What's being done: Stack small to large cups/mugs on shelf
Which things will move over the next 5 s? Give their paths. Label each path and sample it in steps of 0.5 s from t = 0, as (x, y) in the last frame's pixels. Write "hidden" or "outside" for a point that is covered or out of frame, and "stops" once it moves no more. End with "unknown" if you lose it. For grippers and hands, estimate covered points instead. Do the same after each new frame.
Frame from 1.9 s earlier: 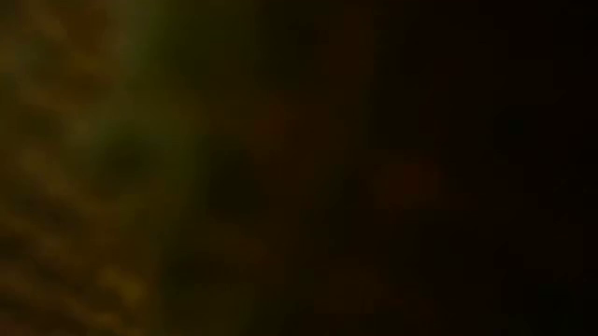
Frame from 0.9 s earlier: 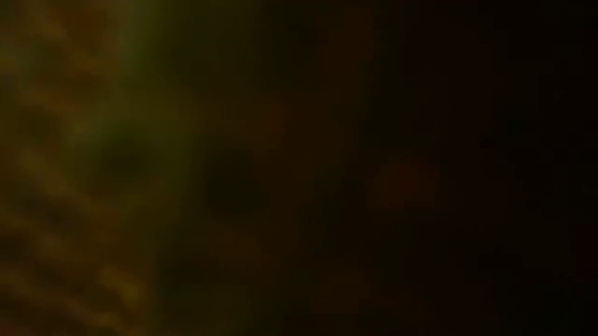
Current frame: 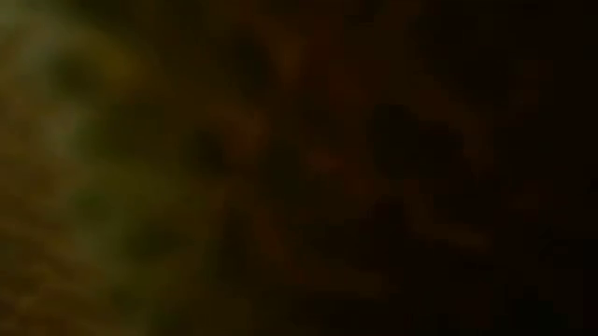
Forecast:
yellow cloth: (299, 168) (299, 168) (307, 170) stops

